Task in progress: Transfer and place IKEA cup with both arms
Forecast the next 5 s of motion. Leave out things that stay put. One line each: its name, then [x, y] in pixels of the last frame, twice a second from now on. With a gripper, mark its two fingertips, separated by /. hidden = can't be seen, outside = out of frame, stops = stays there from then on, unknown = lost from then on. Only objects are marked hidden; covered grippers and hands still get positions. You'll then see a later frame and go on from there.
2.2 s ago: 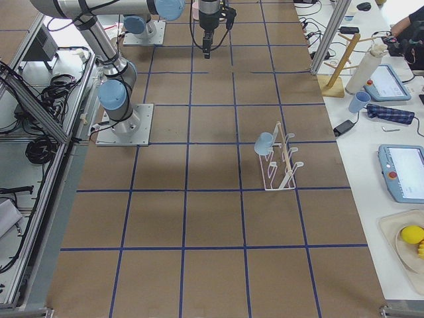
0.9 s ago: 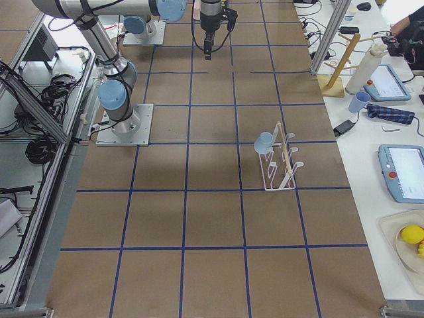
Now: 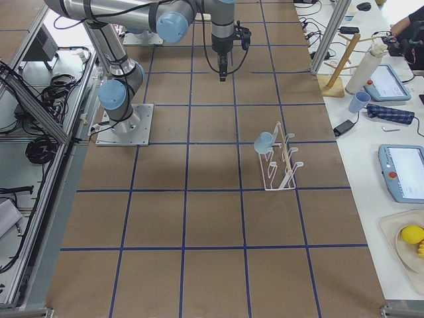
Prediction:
light blue cup: [264, 144] [264, 144] [264, 144] [264, 144] [264, 144] [264, 144] [264, 144] [264, 144] [264, 143] [264, 139] [259, 125]
robot's right gripper: [222, 65]/[223, 80] [234, 88]/[240, 103] [244, 110]/[252, 125] [253, 124]/[262, 139] [257, 130]/[266, 145] [260, 130]/[269, 146] [262, 133]/[271, 148] [263, 134]/[271, 147] [264, 135]/[270, 146] [265, 132]/[271, 143] [261, 122]/[268, 132]

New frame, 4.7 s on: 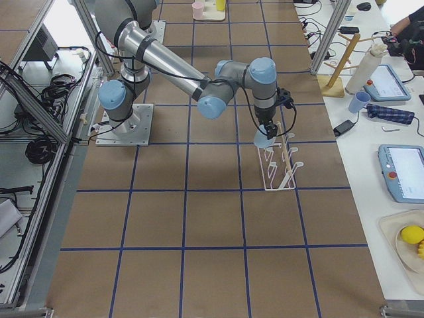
light blue cup: [264, 137] [255, 113] [246, 88] hidden hidden hidden hidden hidden hidden hidden hidden
robot's left gripper: outside outside outside outside outside outside [220, 2]/outside [221, 5]/outside [223, 5]/outside stops
robot's right gripper: [263, 128]/[270, 138] [257, 113]/[265, 123] [248, 84]/[253, 94] [238, 49]/[240, 59] [232, 13]/[231, 26] outside/[229, 5] outside/[229, 4] stops

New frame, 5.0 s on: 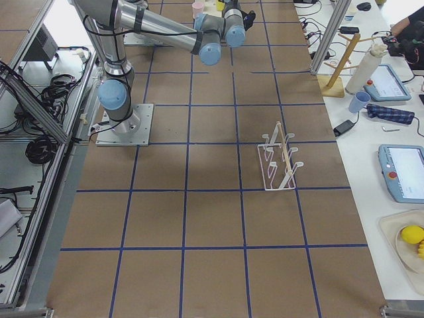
robot's left gripper: [224, 4]/outside [226, 1]/outside outside outside outside [217, 2]/[217, 2] [217, 2]/[217, 2] [220, 3]/[220, 4] [222, 6]/[222, 6] stops
robot's right gripper: outside/[227, 2] outside/[227, 2] outside/[227, 3] outside/[229, 5] [253, 1]/[241, 17] [246, 26]/[233, 42] [232, 44]/[220, 60] [218, 53]/[209, 67] [214, 51]/[209, 65] [211, 53]/[208, 66] [210, 52]/[207, 66]

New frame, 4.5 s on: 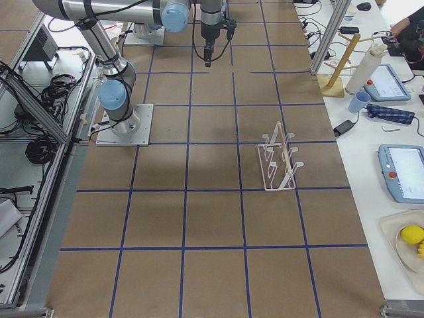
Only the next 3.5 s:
robot's left gripper: [221, 9]/[221, 9] [221, 9]/[221, 9] [221, 10]/[221, 10] [221, 10]/[221, 10] [221, 6]/[219, 10] outside/[221, 1] outside outside

